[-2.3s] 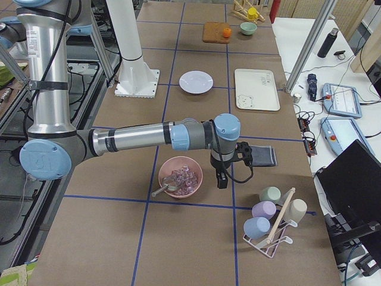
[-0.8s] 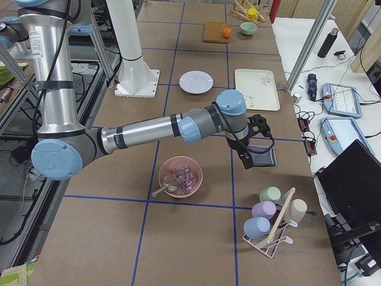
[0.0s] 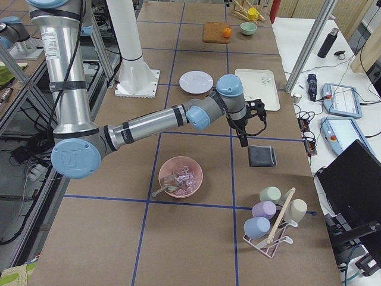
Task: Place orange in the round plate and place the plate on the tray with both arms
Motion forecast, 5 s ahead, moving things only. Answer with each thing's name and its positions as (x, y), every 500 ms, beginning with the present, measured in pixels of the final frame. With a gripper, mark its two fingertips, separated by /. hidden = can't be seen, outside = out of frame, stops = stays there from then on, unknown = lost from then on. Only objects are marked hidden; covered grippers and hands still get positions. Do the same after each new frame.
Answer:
robot's left gripper: (231, 3)/(228, 9) (231, 19)/(229, 25) (230, 27)/(228, 32) (228, 30)/(226, 36) (227, 33)/(225, 37) (228, 32)/(226, 36) (228, 35)/(227, 40) (215, 55)/(216, 61) (200, 70)/(201, 76) (196, 79)/(197, 85) (196, 77)/(198, 84)
robot's right gripper: (239, 129)/(244, 145) (235, 122)/(238, 137) (233, 121)/(236, 136) (233, 121)/(236, 136) (233, 122)/(236, 136) (233, 121)/(236, 136) (231, 117)/(235, 132) (230, 108)/(230, 123) (226, 97)/(224, 112) (222, 93)/(221, 107) (221, 91)/(219, 106)

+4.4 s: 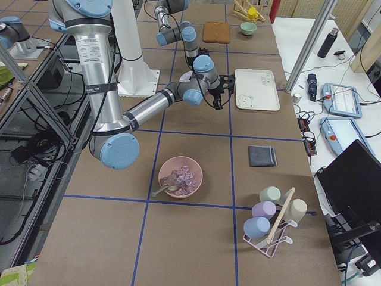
robot's left gripper: (196, 78)/(197, 84) (196, 79)/(197, 86) (202, 63)/(202, 70) (217, 37)/(215, 44) (228, 11)/(224, 19) outside/(223, 1) outside stops
robot's right gripper: (223, 93)/(221, 108) (221, 92)/(219, 106) (219, 89)/(217, 104) (213, 84)/(210, 98) (204, 79)/(199, 93) (195, 77)/(189, 90) (189, 76)/(182, 88) (189, 81)/(181, 92) (190, 83)/(183, 93) (192, 85)/(187, 93) (192, 85)/(188, 91)

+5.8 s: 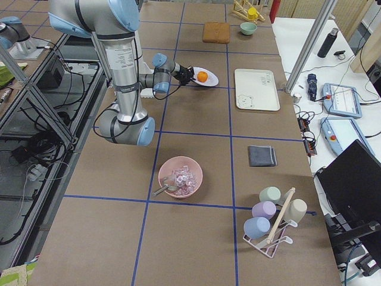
orange: (202, 77) (217, 72) (231, 67) (247, 72) (262, 79) (264, 84) stops
white round plate: (202, 77) (215, 71) (227, 65) (242, 70) (258, 77) (259, 81) (259, 83) stops
robot's right gripper: (195, 79)/(195, 81) (201, 71)/(200, 72) (216, 67)/(215, 68) (240, 74)/(240, 74) (250, 78)/(250, 78) (248, 81)/(248, 82) (244, 77)/(241, 81) (237, 76)/(230, 87) (237, 95)/(235, 106) (242, 122)/(247, 135) (237, 153)/(246, 169)

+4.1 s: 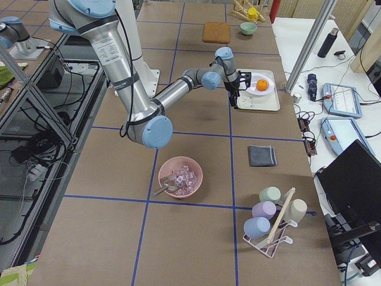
robot's right gripper: (239, 101)/(238, 112) (243, 130)/(249, 144) (231, 160)/(240, 177) (209, 181)/(214, 201) (204, 187)/(208, 208) (205, 185)/(209, 206) (206, 182)/(211, 202) (209, 180)/(214, 200) (210, 178)/(215, 198) (208, 179)/(213, 200) (205, 181)/(210, 201)

